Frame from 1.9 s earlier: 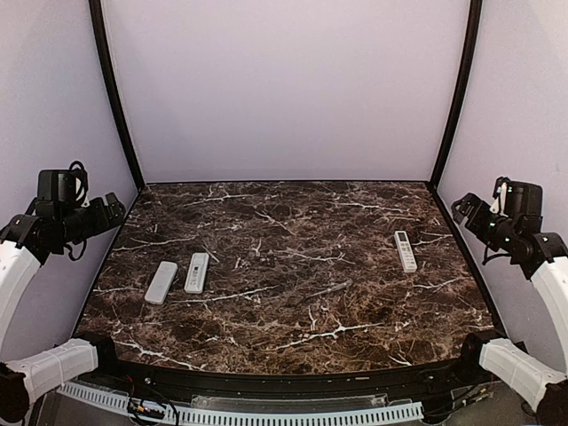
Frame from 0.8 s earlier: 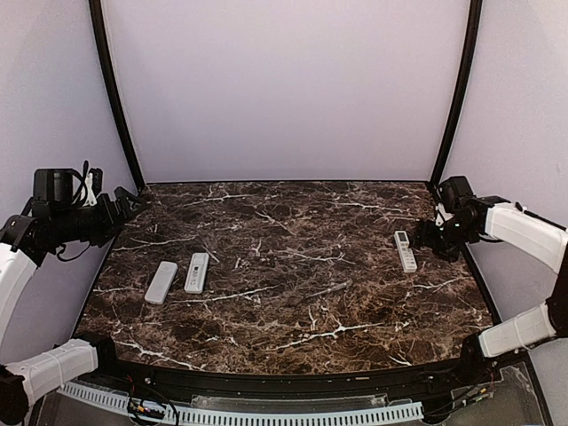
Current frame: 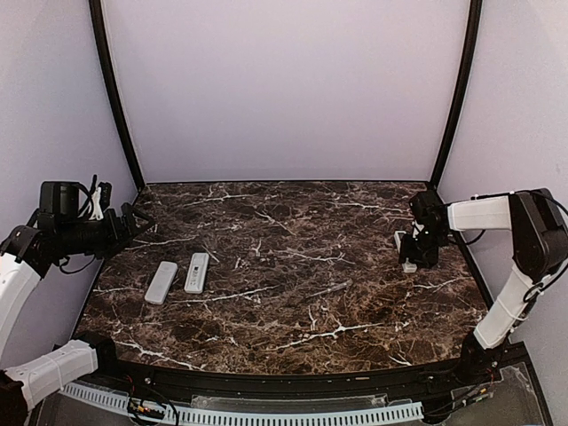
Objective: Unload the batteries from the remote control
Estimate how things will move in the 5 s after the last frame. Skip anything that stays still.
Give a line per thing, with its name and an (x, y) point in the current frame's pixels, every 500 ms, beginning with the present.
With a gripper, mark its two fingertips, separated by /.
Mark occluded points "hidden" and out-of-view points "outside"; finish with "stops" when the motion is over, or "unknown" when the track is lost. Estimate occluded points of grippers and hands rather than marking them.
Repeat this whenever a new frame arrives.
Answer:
white remote control: (406, 251) (407, 245) (390, 229) (333, 236) (284, 257) (255, 270) (250, 274) (245, 281) (240, 288) (234, 291) hidden
robot's left gripper: (133, 240)/(154, 221) (137, 241)/(158, 222) (176, 251)/(195, 239) (237, 248)/(257, 232) (233, 255)/(256, 236) (227, 261)/(242, 249) (232, 260)/(240, 253) (232, 259)/(237, 254) (223, 271)/(228, 265) (221, 280)/(226, 274) (219, 276)/(224, 269)
robot's right gripper: (400, 261)/(416, 264) (403, 262)/(413, 264) (392, 232)/(401, 235) (334, 270)/(342, 267) (274, 290)/(282, 284) (267, 293)/(276, 286) (265, 297)/(274, 290) (257, 299)/(278, 279) (243, 296)/(265, 277) (239, 307)/(258, 288) (249, 307)/(263, 293)

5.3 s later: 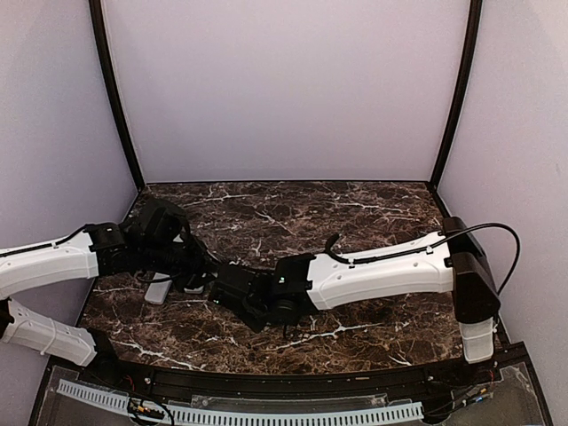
white remote control: hidden hidden hidden (257, 278) (253, 279) (250, 277) (246, 272) (240, 256) (238, 246) stops
white battery cover: hidden hidden hidden (276, 293) (277, 294) (276, 293) (272, 284) (266, 263) (264, 251) stops
robot's left gripper: (219, 275)/(224, 268) (212, 286)/(228, 262) (187, 275)/(209, 248) (205, 256)/(222, 251) (220, 257)/(224, 256) (225, 262)/(227, 261) (224, 263)/(225, 262) (216, 247)/(216, 243) (215, 241)/(215, 237) stops
robot's right gripper: (252, 304)/(262, 293) (258, 304)/(263, 299) (266, 290)/(272, 288) (261, 284)/(263, 283) (264, 288)/(264, 288) (262, 285)/(262, 285) (263, 277)/(265, 277) (273, 256)/(282, 262) (263, 252)/(271, 260) (257, 250)/(261, 254) (262, 250)/(264, 253)

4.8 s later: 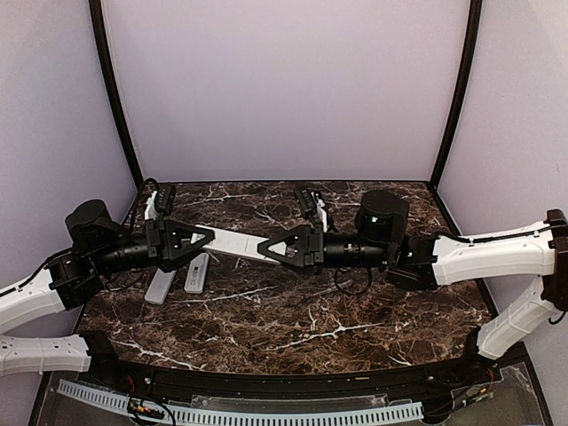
white remote control: (236, 244) (238, 246) (239, 247) (239, 247) (232, 244) (229, 253) (225, 264) (227, 279) (239, 300) (244, 306) (249, 310)
white battery cover: (262, 248) (267, 252) (276, 251) (281, 251) (286, 250) (294, 260) (308, 318) (311, 340) stops
robot's left gripper: (213, 237)/(212, 233) (215, 240)/(214, 236) (215, 240)/(214, 236) (214, 241)/(214, 237) (209, 239)/(210, 235) (206, 249)/(208, 244) (204, 257)/(207, 252) (209, 273)/(212, 269) (223, 288)/(225, 285) (230, 296)/(232, 294) (234, 298)/(237, 296)
robot's right gripper: (260, 248)/(262, 252) (264, 252)/(266, 256) (272, 251)/(276, 256) (276, 253)/(279, 257) (281, 250)/(283, 253) (290, 249)/(291, 250) (317, 232)/(318, 233) (315, 242)/(323, 245) (274, 284)/(291, 274) (239, 321)/(260, 297) (238, 323)/(255, 301)

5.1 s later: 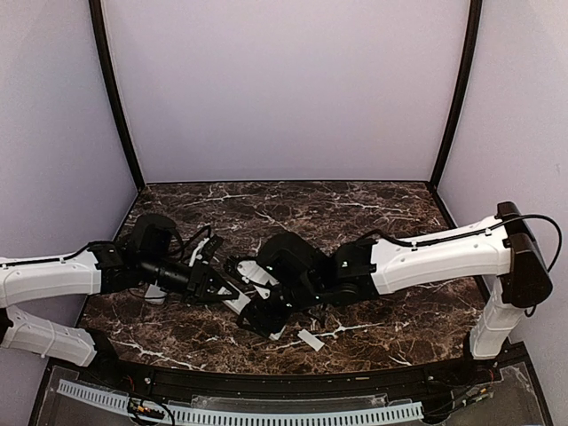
white remote control: (250, 311) (254, 314) (255, 315) (262, 318) (271, 317) (277, 315) stops
robot's left gripper: (234, 298)/(237, 296) (238, 300)/(241, 297) (238, 301)/(241, 298) (234, 297)/(244, 288) (196, 274)/(216, 260) (189, 284)/(211, 270) (187, 285)/(210, 271) (186, 284)/(208, 271) (180, 277)/(204, 264) (183, 277)/(207, 264) (184, 280)/(207, 266)
robot's right gripper: (238, 324)/(254, 304) (235, 318)/(248, 302) (238, 316)/(247, 304) (243, 316)/(253, 306) (268, 298)/(282, 294) (268, 302)/(282, 301) (268, 302)/(287, 301) (262, 303)/(293, 301) (293, 280)/(324, 278) (332, 277)/(358, 280) (331, 282)/(356, 285)

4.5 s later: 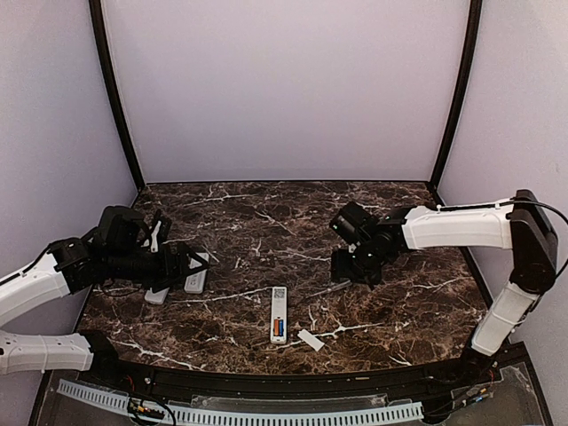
thin clear screwdriver: (328, 290) (328, 290) (328, 290) (331, 291) (334, 293) (335, 290) (316, 275) (287, 263) (276, 261) stops
robot's left gripper: (183, 278)/(207, 264) (184, 280)/(207, 267) (184, 283)/(207, 270) (183, 284)/(207, 271) (182, 283)/(205, 270) (181, 282)/(204, 269) (192, 273)/(211, 261) (248, 268)/(269, 262) (265, 279)/(281, 276) (277, 276)/(281, 275) (278, 276)/(280, 276)
robot's right gripper: (332, 277)/(358, 280) (332, 282)/(356, 285) (329, 279)/(353, 283) (329, 282)/(351, 285) (332, 282)/(344, 283) (335, 281)/(338, 282) (320, 242)/(324, 243) (280, 237)/(284, 238) (277, 231)/(280, 233) (277, 230)/(281, 232) (274, 231)/(287, 237)

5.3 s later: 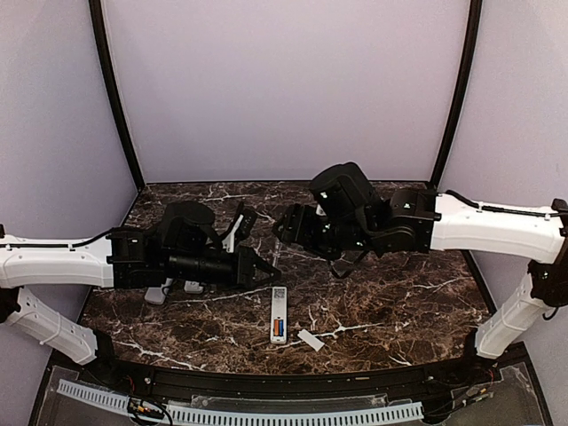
thin clear screwdriver: (275, 261) (277, 272) (278, 281) (278, 284) (279, 284) (294, 270) (331, 256) (340, 256) (339, 258) (338, 261) (337, 263)
robot's left gripper: (277, 276)/(279, 275) (265, 290)/(266, 290) (265, 313)/(265, 313) (267, 311)/(267, 311) (270, 309)/(270, 310) (256, 290)/(267, 295) (245, 280)/(275, 288) (260, 281)/(294, 292) (258, 281)/(293, 293) (256, 280)/(290, 294) (250, 282)/(285, 295)
robot's right gripper: (274, 229)/(302, 240) (299, 235)/(321, 235) (288, 258)/(291, 255) (286, 264)/(286, 262) (287, 264)/(287, 264) (305, 247)/(306, 247) (347, 238)/(351, 239) (355, 239)/(358, 240) (354, 241)/(357, 242) (353, 243)/(357, 244) (352, 246)/(355, 247)

